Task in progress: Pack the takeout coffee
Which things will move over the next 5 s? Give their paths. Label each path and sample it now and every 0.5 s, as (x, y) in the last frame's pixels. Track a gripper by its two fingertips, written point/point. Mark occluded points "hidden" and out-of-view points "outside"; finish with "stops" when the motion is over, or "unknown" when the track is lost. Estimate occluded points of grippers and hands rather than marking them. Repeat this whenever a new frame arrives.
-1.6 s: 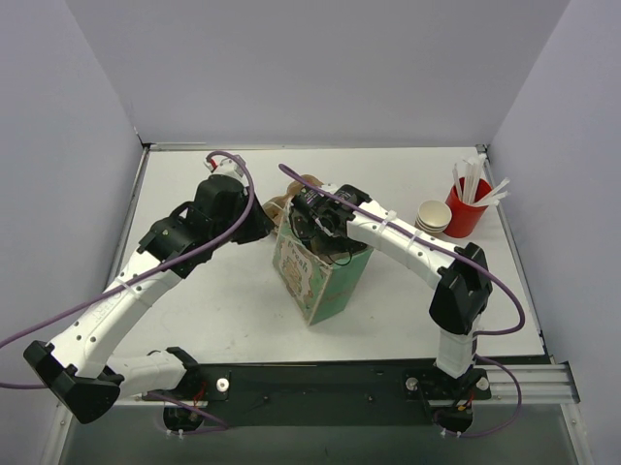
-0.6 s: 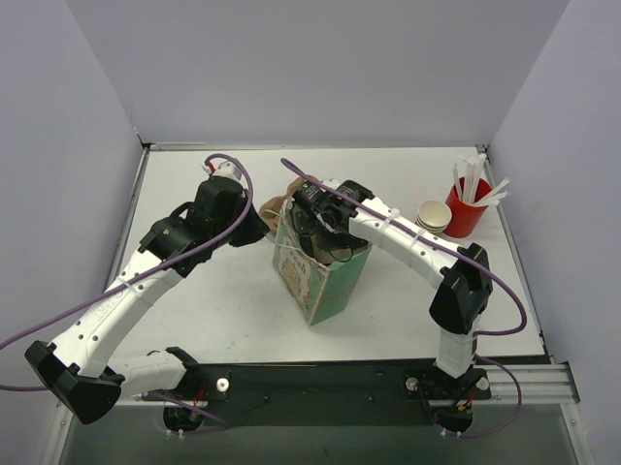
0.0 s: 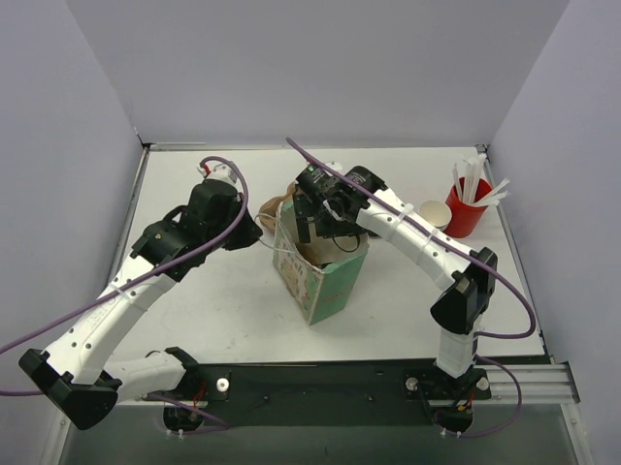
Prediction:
robot's left gripper: (259, 231)/(259, 231) (252, 240)/(252, 240) (250, 235)/(252, 235) (248, 234)/(253, 233) (247, 229)/(254, 227) (243, 219)/(251, 217) (238, 219)/(247, 217) (236, 220)/(245, 218) (235, 220)/(243, 217) (236, 219)/(244, 217) (239, 225)/(247, 223)
robot's right gripper: (308, 240)/(345, 234) (304, 229)/(342, 224) (320, 205)/(360, 204) (361, 190)/(401, 195) (421, 189)/(457, 203) (458, 176)/(479, 188) (462, 162)/(479, 169) (443, 168)/(458, 172) (454, 169)/(458, 170) (460, 169)/(460, 169) (476, 152)/(476, 152)

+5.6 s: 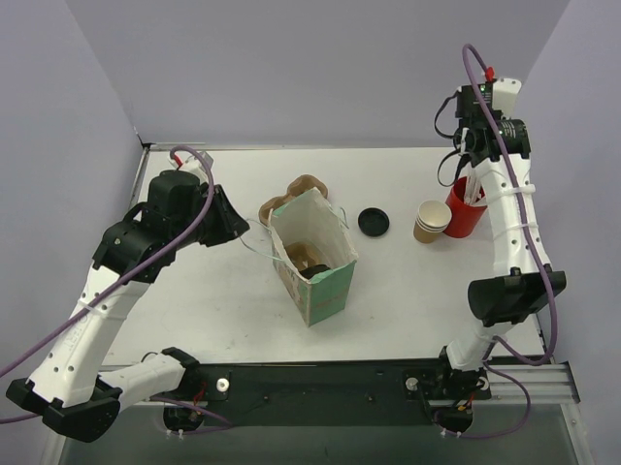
white wrapped straw: (474, 182) (474, 182) (474, 182) (474, 182) (474, 182) (474, 182) (476, 177) (483, 166) (460, 155) (397, 147) (332, 195)
robot's right gripper: (484, 152)/(484, 152) (486, 161)/(486, 161) (470, 172)/(482, 176) (469, 168)/(480, 172) (472, 169)/(477, 171) (472, 175)/(472, 175) (481, 167)/(481, 167) (496, 155)/(496, 155) (480, 144)/(480, 144) (422, 135)/(422, 135) (354, 175)/(354, 175)

